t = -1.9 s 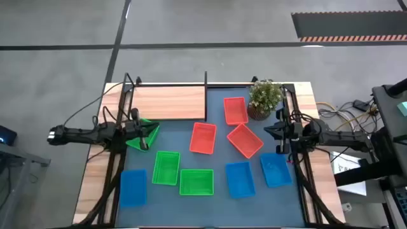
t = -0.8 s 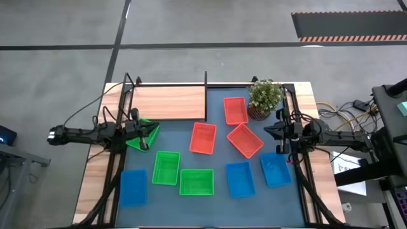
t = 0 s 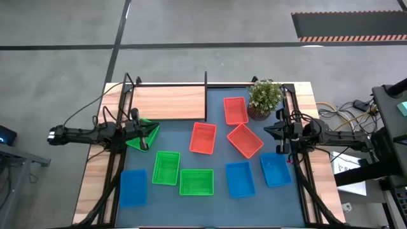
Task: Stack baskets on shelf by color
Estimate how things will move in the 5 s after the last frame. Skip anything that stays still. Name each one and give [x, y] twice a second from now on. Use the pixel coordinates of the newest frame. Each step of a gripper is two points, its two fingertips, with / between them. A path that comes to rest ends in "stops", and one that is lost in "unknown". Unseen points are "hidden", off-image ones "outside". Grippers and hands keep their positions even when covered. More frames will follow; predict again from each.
robot's left gripper: [160, 124]/[160, 124] [160, 124]/[160, 124] [160, 124]/[160, 124] [160, 124]/[160, 124] [152, 118]/[152, 118] [155, 115]/[155, 115] [186, 122]/[186, 122] [201, 141]/[201, 141] [203, 148]/[203, 151] [207, 147]/[206, 153] [209, 152]/[208, 155]
robot's right gripper: [260, 131]/[260, 131] [260, 131]/[260, 131] [260, 131]/[260, 131] [260, 131]/[260, 131] [260, 118]/[260, 118] [266, 110]/[266, 110] [256, 109]/[256, 109] [252, 110]/[252, 110] [250, 113]/[250, 113] stops

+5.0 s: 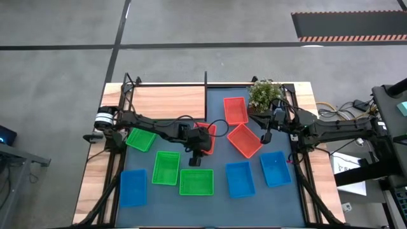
red plastic basket: [203, 138] [197, 136] [180, 123] [157, 108] [147, 101] [146, 97] [147, 99] [146, 99] [143, 99] [140, 98] [140, 98]
robot's left gripper: [209, 152]/[208, 155] [206, 152]/[206, 152] [184, 138]/[184, 138] [164, 118]/[164, 118] [156, 109]/[156, 109] [155, 110]/[155, 111] [155, 104]/[155, 106] [167, 95]/[168, 97] [158, 102]/[159, 104] [170, 107]/[171, 109] [158, 144]/[158, 146]

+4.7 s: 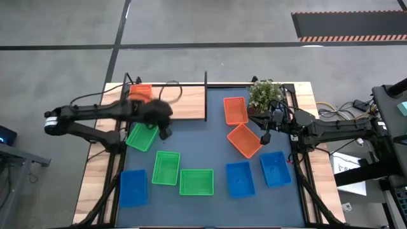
green plastic basket: [142, 135] [142, 135] [142, 135] [142, 135] [142, 135] [141, 137] [156, 133] [172, 119] [166, 104] [165, 99] [165, 97]
robot's left gripper: [172, 122]/[173, 124] [145, 145]/[145, 147] [140, 145]/[139, 152] [140, 146]/[139, 153] [140, 148]/[139, 152] [142, 151]/[142, 151] [156, 152]/[156, 152] [173, 127]/[173, 127] [169, 111]/[169, 111] [170, 109]/[170, 109] [170, 107]/[170, 107]

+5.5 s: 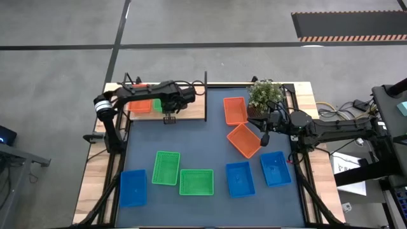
robot's left gripper: [168, 108]/[168, 108] [168, 108]/[168, 110] [166, 107]/[167, 110] [184, 116]/[184, 120] [186, 118]/[187, 122] [181, 116]/[181, 120] [181, 117]/[182, 121] [180, 116]/[181, 120] [181, 116]/[181, 120] [176, 110]/[177, 114] [176, 110]/[177, 114]
robot's right gripper: [247, 119]/[247, 119] [247, 119]/[247, 119] [247, 119]/[247, 119] [247, 119]/[247, 119] [244, 127]/[244, 127] [231, 139]/[231, 139] [226, 146]/[226, 146] [229, 172]/[229, 172] [241, 196]/[241, 192] [244, 201]/[244, 193] [242, 198]/[242, 197]

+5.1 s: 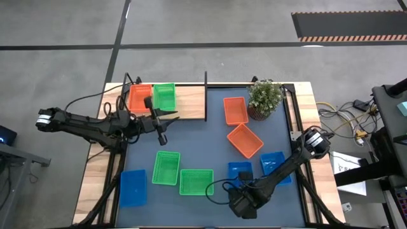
blue plastic basket: [241, 179] [240, 174] [221, 151] [198, 128] [182, 104] [185, 100] [187, 96] [190, 95] stops
robot's left gripper: [176, 110]/[177, 114] [168, 107]/[170, 111] [158, 105]/[160, 109] [147, 104]/[149, 108] stops
robot's right gripper: [242, 198]/[242, 197] [243, 190]/[243, 190] [222, 167]/[222, 167] [201, 143]/[201, 143] [187, 120]/[187, 120] [182, 112]/[182, 112] [189, 107]/[189, 107] [192, 107]/[192, 107] stops

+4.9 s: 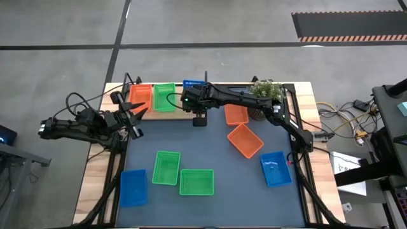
robot's left gripper: [149, 104]/[151, 108] [149, 104]/[151, 108] [149, 104]/[150, 108] [149, 104]/[151, 108] [159, 109]/[161, 113] [191, 118]/[191, 122] [187, 102]/[187, 105] [187, 88]/[187, 88] [194, 85]/[194, 85] stops
robot's right gripper: [194, 107]/[194, 107] [189, 107]/[189, 107] [190, 107]/[190, 106] [188, 107]/[189, 104] [200, 119]/[200, 119] [218, 135]/[218, 135] [230, 137]/[230, 137] stops

